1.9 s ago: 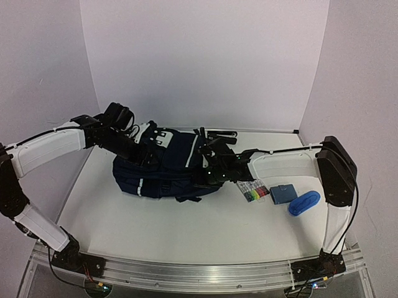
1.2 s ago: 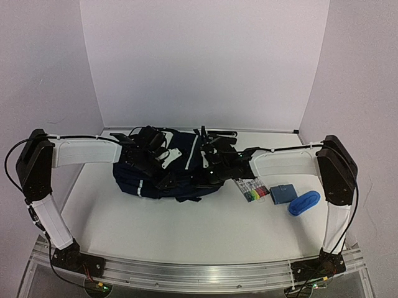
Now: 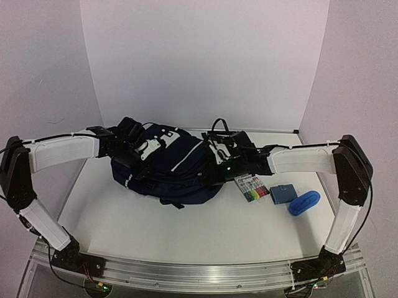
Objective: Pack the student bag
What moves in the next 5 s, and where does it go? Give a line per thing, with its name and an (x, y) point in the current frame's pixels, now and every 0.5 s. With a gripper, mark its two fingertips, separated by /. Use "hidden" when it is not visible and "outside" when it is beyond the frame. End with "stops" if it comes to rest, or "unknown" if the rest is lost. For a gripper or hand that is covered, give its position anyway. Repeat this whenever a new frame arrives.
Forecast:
navy blue backpack: (165, 165) (165, 167) (164, 169) (162, 172) (160, 174) (159, 175) (159, 177) (158, 177) (157, 177) (158, 179) (160, 181)
left gripper: (146, 180)/(149, 178) (159, 185)/(162, 183) (169, 189)/(171, 187) (164, 190)/(166, 188) (159, 192)/(161, 190) (165, 196)/(168, 194) (151, 198)/(153, 196) (159, 197)/(162, 195) (165, 198)/(168, 196) (162, 200)/(165, 198) (158, 202)/(161, 200)
right gripper: (200, 178)/(201, 182) (193, 180)/(194, 183) (188, 181)/(189, 185) (186, 182)/(187, 186) (185, 184)/(186, 187) (186, 184)/(187, 187) (198, 180)/(200, 183) (192, 181)/(193, 185) (188, 180)/(189, 184) (193, 172)/(195, 177) (199, 164)/(200, 170)

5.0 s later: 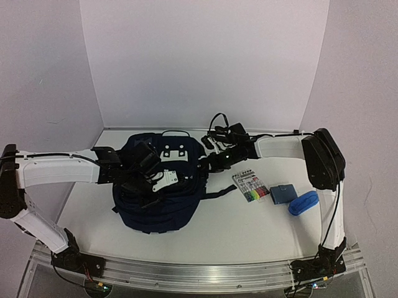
left gripper: (158, 202)/(161, 200) (162, 191)/(170, 186) (155, 167)/(165, 161) (156, 163)/(167, 158) (158, 160)/(170, 156) (161, 159)/(173, 156) (167, 158)/(178, 156) (173, 158)/(182, 156) (179, 158)/(185, 156) (180, 157)/(187, 155) (177, 159)/(185, 158)
right gripper: (199, 164)/(201, 169) (210, 158)/(210, 165) (210, 156)/(210, 169) (203, 161)/(205, 173) (196, 167)/(200, 177) (195, 169)/(201, 178) (197, 169)/(203, 178) (201, 172)/(205, 179) (206, 177)/(208, 182) stops

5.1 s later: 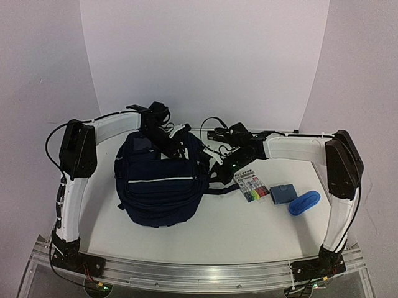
navy blue backpack: (162, 177) (161, 177) (160, 177) (159, 176) (159, 176) (159, 176) (159, 176) (159, 176) (158, 175) (158, 175) (154, 173)
left gripper: (176, 160)/(185, 158) (174, 160)/(184, 158) (175, 158)/(182, 157) (175, 157)/(180, 156) (175, 157)/(180, 156) (176, 158)/(181, 158) (175, 160)/(182, 159) (173, 158)/(178, 157) (173, 156)/(177, 156) (172, 156)/(176, 156) (151, 154)/(160, 155)
right gripper: (207, 177)/(208, 181) (207, 179)/(208, 183) (205, 184)/(207, 188) (203, 179)/(206, 186) (201, 171)/(205, 180) (198, 173)/(203, 180) (200, 175)/(203, 180) (198, 178)/(200, 182) (191, 183)/(193, 187) (175, 188)/(177, 192) (183, 168)/(185, 172)

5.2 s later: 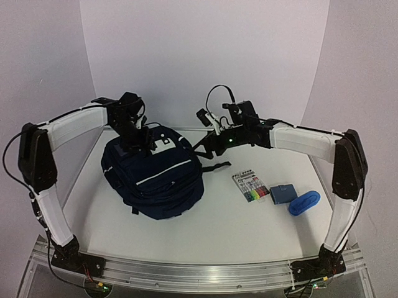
navy blue backpack: (153, 172) (154, 171) (168, 165) (166, 167) (164, 170) (171, 163) (179, 156) stops
left gripper: (138, 153)/(150, 155) (129, 186)/(135, 183) (142, 171)/(146, 169) (140, 173)/(143, 170) (138, 174)/(141, 171) (140, 163)/(143, 161) (146, 144)/(150, 141) (166, 168)/(172, 165) (172, 168)/(177, 166) (167, 169)/(171, 167) (158, 168)/(161, 166)
right gripper: (192, 149)/(195, 153) (186, 167)/(188, 171) (201, 165)/(203, 168) (201, 162)/(202, 166) (200, 160)/(202, 164) (202, 158)/(203, 161) stops

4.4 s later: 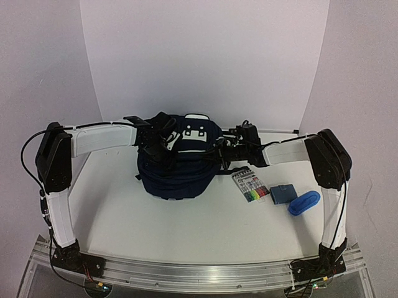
black stapler: (223, 137) (223, 137) (223, 137) (223, 137) (223, 137) (223, 137) (223, 137) (223, 137) (226, 140) (236, 150) (244, 159)
left gripper: (169, 169)/(172, 167) (159, 168)/(163, 166) (150, 167)/(153, 165) (144, 167)/(147, 165) (141, 164)/(145, 161) (143, 158)/(148, 155) (144, 160)/(149, 156) (145, 161)/(150, 157) (147, 162)/(151, 159) (148, 163)/(153, 159) (150, 164)/(155, 160)
right gripper: (203, 156)/(204, 159) (204, 157)/(205, 160) (206, 158)/(207, 161) (208, 156)/(211, 160) (219, 140)/(224, 146) (235, 129)/(238, 132) (232, 133)/(236, 139) (228, 138)/(234, 146) (230, 144)/(236, 153) (241, 157)/(246, 165) (250, 168)/(254, 175)

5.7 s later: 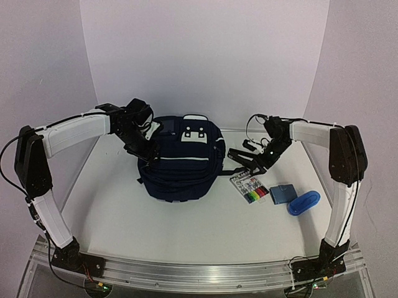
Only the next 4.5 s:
pack of colored markers: (249, 187) (248, 187) (245, 183) (240, 164) (225, 148) (205, 136) (170, 147) (134, 158) (132, 161) (131, 165)
left gripper: (152, 163)/(157, 160) (155, 162)/(161, 158) (155, 160)/(161, 156) (166, 157)/(173, 152) (187, 150)/(193, 145) (200, 146)/(203, 143) (169, 156)/(171, 153) (137, 166)/(139, 163) (136, 169)/(137, 166) (134, 173)/(136, 169)
right gripper: (249, 171)/(252, 176) (249, 177)/(251, 182) (248, 170)/(250, 174) (247, 152)/(249, 154) (233, 136)/(235, 139) (217, 126)/(219, 129) (200, 150)/(204, 154) (182, 173)/(190, 180) (181, 170)/(187, 175) (180, 166)/(183, 170)

